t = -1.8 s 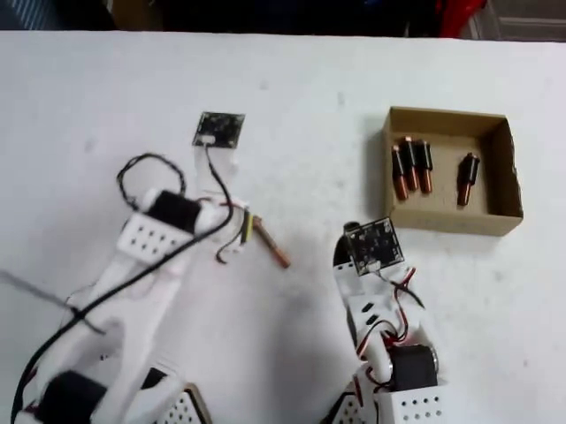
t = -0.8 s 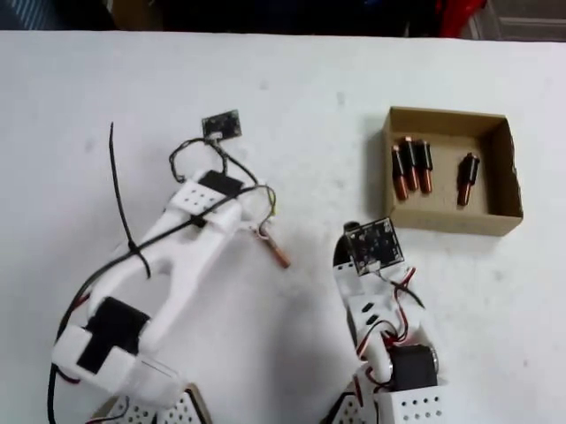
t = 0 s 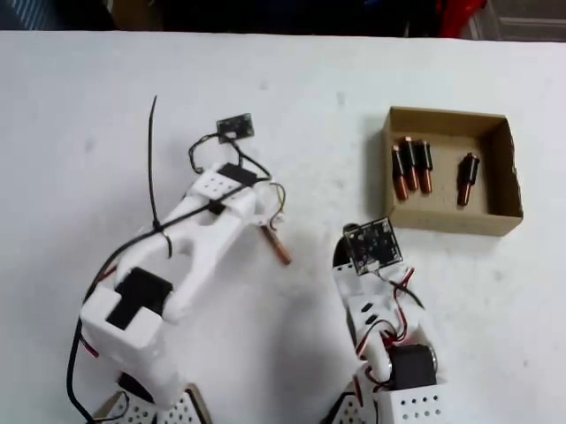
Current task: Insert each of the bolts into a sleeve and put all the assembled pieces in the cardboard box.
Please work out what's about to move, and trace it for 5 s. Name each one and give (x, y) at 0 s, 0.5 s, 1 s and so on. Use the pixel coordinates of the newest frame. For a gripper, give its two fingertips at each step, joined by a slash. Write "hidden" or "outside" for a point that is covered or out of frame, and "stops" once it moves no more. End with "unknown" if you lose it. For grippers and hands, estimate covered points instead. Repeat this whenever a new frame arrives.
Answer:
copper bolt: (273, 239) (272, 238) (273, 238) (280, 236) (280, 236) (278, 236) (272, 238) (262, 243) (232, 243) (239, 228) (246, 214)
black sleeve: (351, 237) (351, 237) (351, 237) (351, 237) (351, 237) (351, 237) (351, 237) (349, 238) (328, 240) (316, 233) (304, 226)
left gripper: (250, 225)/(271, 218) (248, 216)/(269, 212) (246, 225)/(264, 222) (251, 231)/(269, 227) (256, 224)/(274, 220) (260, 225)/(279, 221) (262, 226)/(278, 222) (250, 230)/(264, 226) (224, 229)/(236, 230) (232, 217)/(245, 218) (240, 206)/(253, 207)
right gripper: (341, 238)/(359, 234) (341, 238)/(359, 234) (341, 238)/(359, 234) (341, 238)/(359, 234) (341, 238)/(359, 234) (341, 238)/(359, 234) (341, 238)/(359, 234) (340, 239)/(357, 235) (317, 242)/(335, 236) (305, 234)/(323, 227) (292, 227)/(311, 219)

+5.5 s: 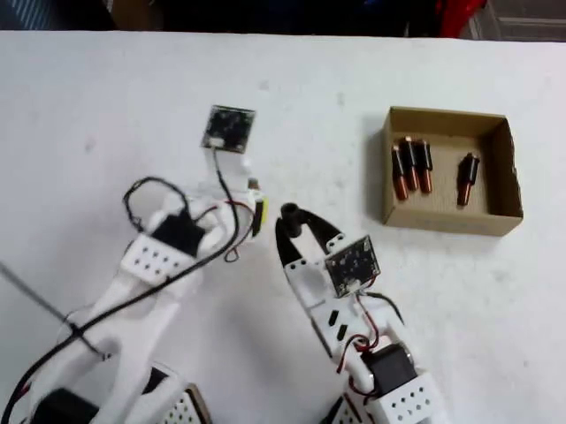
copper bolt: (253, 200) (250, 157) (268, 145) (279, 151) (282, 157) (273, 162) (275, 164) (280, 171) (285, 187) (286, 202) (294, 216)
left gripper: (248, 194)/(262, 196) (242, 148)/(259, 149) (260, 134)/(279, 136) (270, 140)/(291, 142) (273, 146)/(294, 150) (264, 150)/(285, 155) (267, 153)/(288, 158) (271, 161)/(291, 164) (276, 177)/(295, 180) (276, 192)/(296, 194) (271, 183)/(310, 193)

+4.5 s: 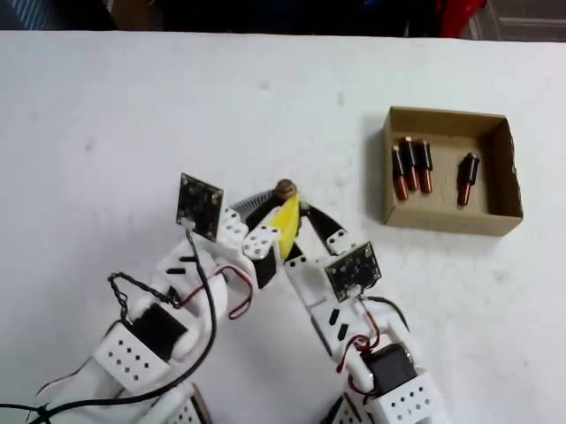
copper bolt: (286, 202) (294, 216) (295, 218) (298, 220) (306, 219) (312, 218) (314, 218) (323, 215) (325, 215) (336, 212) (378, 214)
black sleeve: (293, 214) (294, 214) (295, 216) (297, 217) (305, 217) (311, 216) (314, 216) (323, 214) (325, 213) (336, 210) (378, 212)
left gripper: (276, 192)/(296, 194) (271, 183)/(310, 193) (231, 178)/(264, 184) (196, 179)/(222, 181) (182, 201)/(197, 203) (163, 219)/(169, 220) (137, 227)/(142, 228) (148, 253)/(154, 252) (158, 276)/(165, 276) (162, 281)/(169, 281) (163, 282)/(170, 282)
right gripper: (280, 212)/(302, 203) (282, 212)/(304, 203) (283, 214)/(304, 206) (285, 216)/(305, 208) (293, 215)/(313, 208) (299, 215)/(320, 208) (301, 214)/(322, 207) (311, 211)/(332, 205) (313, 210)/(334, 205) (325, 207)/(346, 203) (366, 207)/(387, 204)

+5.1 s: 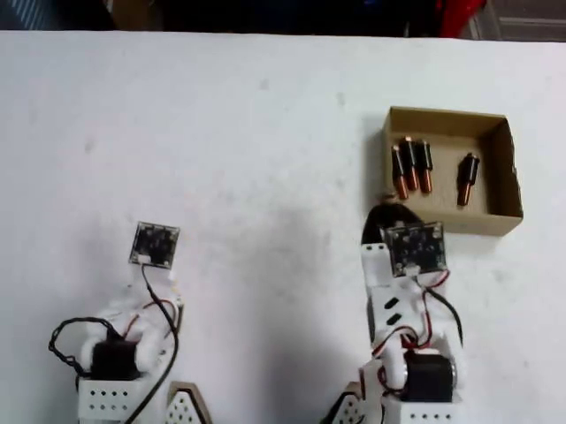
copper bolt: (387, 215) (404, 206) (419, 185) (444, 160) (448, 157) (446, 160) (445, 163) hidden hidden hidden hidden
black sleeve: (387, 213) (404, 204) (419, 181) (444, 153) (447, 150) (446, 152) (445, 155) hidden hidden hidden hidden
left gripper: (163, 282)/(170, 282) (150, 284)/(157, 284) stops
right gripper: (376, 208)/(397, 204) (394, 202)/(416, 201) (407, 176)/(428, 174) (434, 153)/(453, 153) (439, 150)/(457, 151) (438, 153)/(456, 155) (437, 155)/(455, 158) (427, 150)/(448, 150) (418, 144)/(440, 142) (407, 155)/(430, 151) (394, 192)/(417, 185)

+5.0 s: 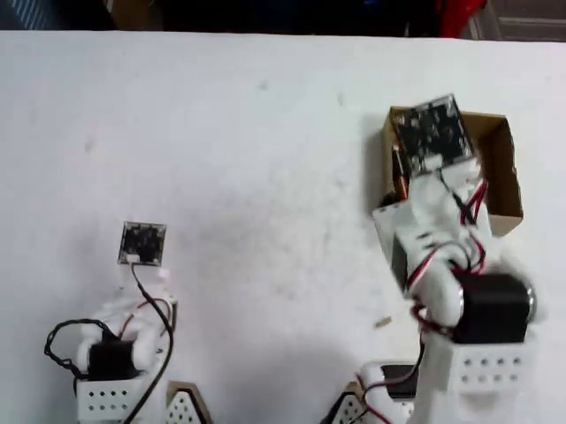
right gripper: (394, 192)/(417, 185) (381, 214)/(400, 209) (373, 234)/(386, 230) (368, 245)/(379, 242) (368, 257)/(376, 255) (369, 271)/(376, 269) (371, 283)/(377, 282) (371, 286)/(377, 286) (368, 290)/(374, 290) (358, 291)/(364, 291) (357, 291)/(363, 291)

